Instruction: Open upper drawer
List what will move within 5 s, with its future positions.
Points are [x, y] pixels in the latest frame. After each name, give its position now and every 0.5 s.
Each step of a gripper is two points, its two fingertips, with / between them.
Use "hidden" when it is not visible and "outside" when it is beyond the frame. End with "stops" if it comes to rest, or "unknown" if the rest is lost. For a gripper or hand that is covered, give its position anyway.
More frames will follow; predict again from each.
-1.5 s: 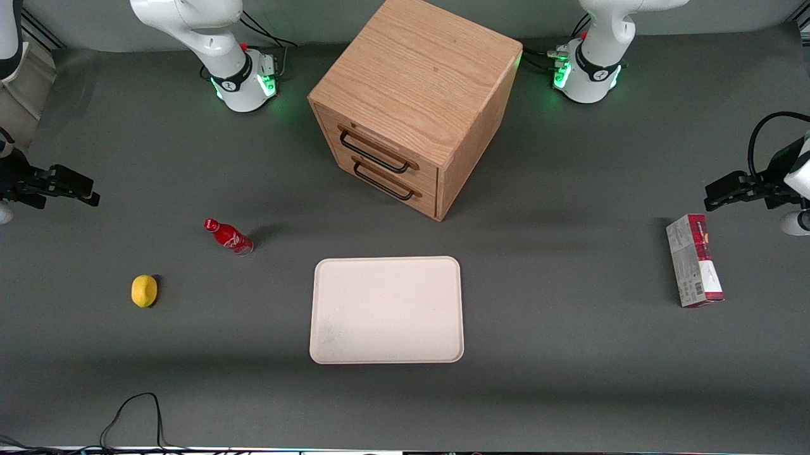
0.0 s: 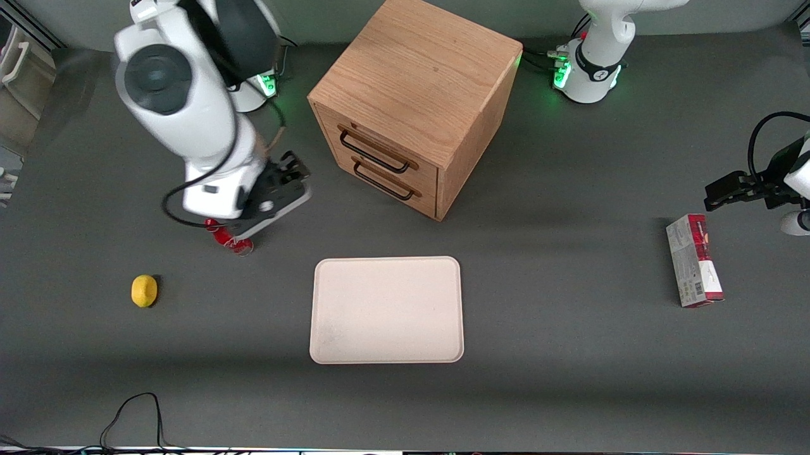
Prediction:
wooden upper drawer with black handle: [404, 105] [404, 105] [404, 105] [404, 105] [404, 105] [404, 105] [404, 105] [401, 109] [392, 123] [383, 137] [372, 153]
gripper: [258, 216]/[299, 190] [329, 186]/[359, 153] [336, 181]/[361, 146] [343, 169]/[364, 131] [342, 180]/[364, 145] [349, 183]/[370, 149] [351, 190]/[371, 157] [350, 193]/[370, 160] [340, 208]/[362, 177] [324, 222]/[349, 191] [309, 241]/[335, 210]

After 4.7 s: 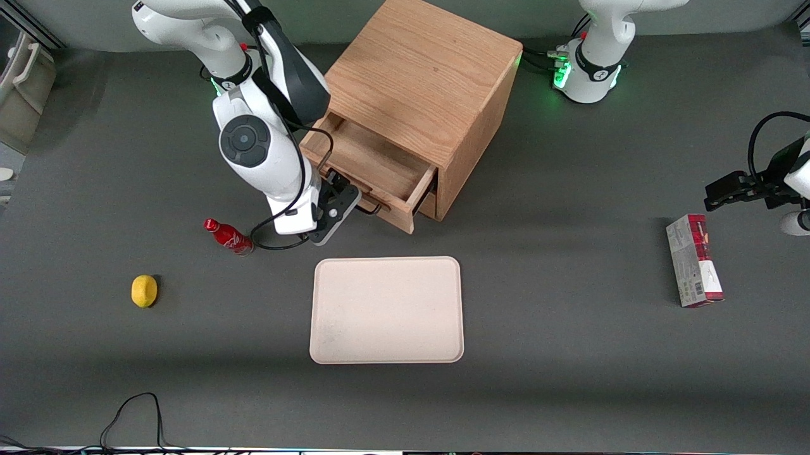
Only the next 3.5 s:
wooden upper drawer with black handle: [378, 143] [366, 161] [354, 178] [348, 187] stops
gripper: [318, 230]/[343, 198] [302, 251]/[329, 220] [289, 268]/[317, 237] [276, 283]/[306, 253] [270, 278]/[302, 245] [182, 264]/[228, 237] [110, 241]/[161, 234] [59, 217]/[107, 216]

